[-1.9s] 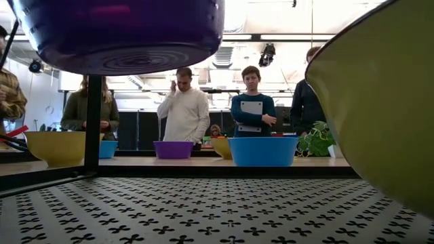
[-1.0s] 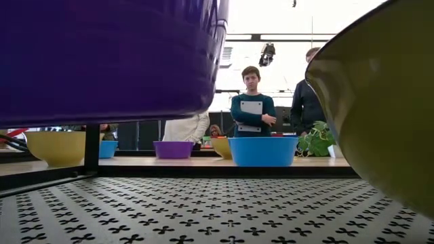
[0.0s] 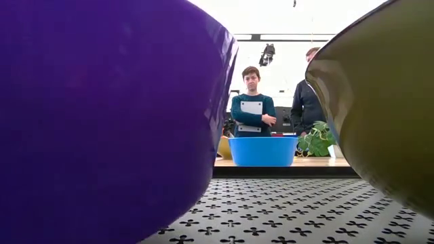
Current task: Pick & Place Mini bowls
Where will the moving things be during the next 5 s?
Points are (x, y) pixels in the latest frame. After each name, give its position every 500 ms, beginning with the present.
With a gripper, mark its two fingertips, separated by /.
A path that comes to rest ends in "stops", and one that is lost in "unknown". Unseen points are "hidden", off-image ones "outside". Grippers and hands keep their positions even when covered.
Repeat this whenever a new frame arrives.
purple mini bowl: (102, 118) (105, 125) (109, 125) stops
left gripper: outside (125, 98)/(119, 102) (134, 104)/(122, 107) (192, 86)/(109, 77) outside outside outside outside outside outside outside
right gripper: outside outside outside outside outside (287, 0)/(290, 1) (282, 38)/(286, 40) (279, 78)/(285, 80) (275, 111)/(283, 114) (280, 128)/(289, 131) (281, 137)/(286, 140)

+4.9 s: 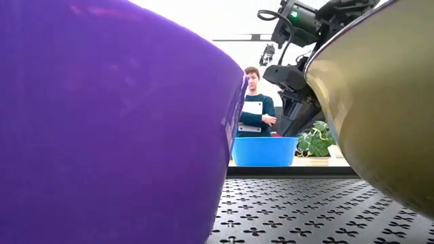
blue mini bowl: (263, 151) (268, 151) (268, 141) (252, 91) (254, 82) (259, 122) (262, 135) (271, 154) stops
right gripper: (281, 136)/(286, 140) (283, 141)/(287, 144) (281, 135)/(285, 137) (264, 85)/(268, 87) (266, 75)/(269, 77) (269, 113)/(273, 115) (272, 125)/(275, 128) (270, 136)/(290, 138) (252, 125)/(283, 122) (245, 79)/(265, 80) (238, 33)/(247, 39)

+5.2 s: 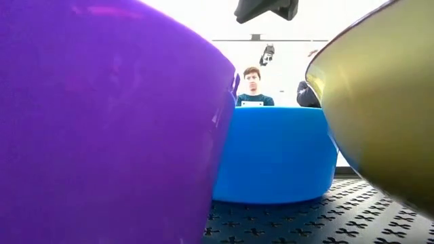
right gripper: (235, 14)/(240, 22) (243, 0)/(248, 4) (247, 0)/(250, 1) outside outside outside outside (256, 10)/(260, 14) (253, 16)/(257, 19) (249, 23)/(253, 26) (244, 28)/(249, 31)

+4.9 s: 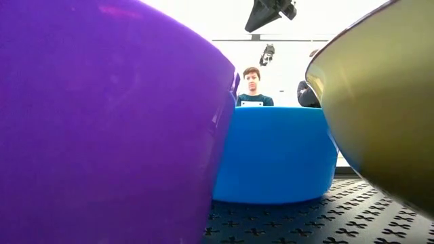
purple mini bowl: hidden hidden hidden hidden hidden hidden hidden (201, 56) (202, 52) (203, 47) (203, 44)
left gripper: outside outside outside outside outside (185, 68)/(180, 71) (188, 60)/(183, 64) (191, 52)/(186, 56) (191, 48)/(185, 52) (191, 43)/(185, 48) (186, 39)/(175, 48)
right gripper: (245, 29)/(250, 32) (239, 26)/(245, 30) (231, 23)/(238, 29) (214, 25)/(222, 30) (212, 28)/(221, 34) (214, 35)/(223, 42) (215, 39)/(224, 46) (216, 43)/(226, 51) (217, 46)/(223, 52) (218, 49)/(221, 53) (218, 49)/(221, 53)

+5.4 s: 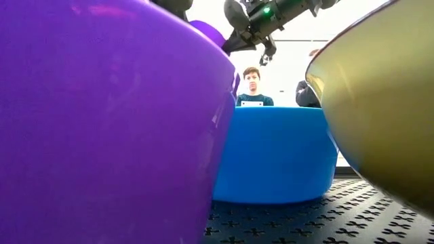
purple mini bowl: (105, 123) (105, 123) (105, 123) (105, 123) (105, 123) (105, 123) (105, 123) (105, 123) (105, 123) (108, 123) (116, 122)
purple mini bowl: (203, 42) (215, 25) hidden hidden hidden (172, 1) (154, 4) (143, 12) (142, 30) (140, 51) (136, 70)
left gripper: (183, 35)/(167, 47) (175, 12)/(152, 26) outside outside outside outside outside outside outside outside outside
right gripper: (218, 49)/(221, 53) (228, 29)/(231, 32) outside outside outside outside outside (182, 10)/(189, 17) (186, 24)/(193, 30) (189, 41)/(200, 49) (188, 52)/(208, 62)

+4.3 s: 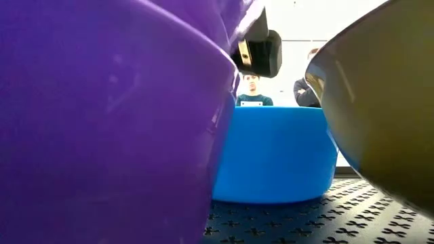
purple mini bowl: (105, 123) (113, 122) (121, 122) (125, 122) stops
purple mini bowl: (141, 44) (138, 62) (134, 81) (132, 91) stops
right gripper: (190, 37)/(197, 44) (189, 48)/(204, 57) (187, 58)/(212, 70) (184, 55)/(216, 69) (180, 33)/(214, 46) (200, 20)/(226, 31) (260, 24)/(271, 30) outside outside outside outside

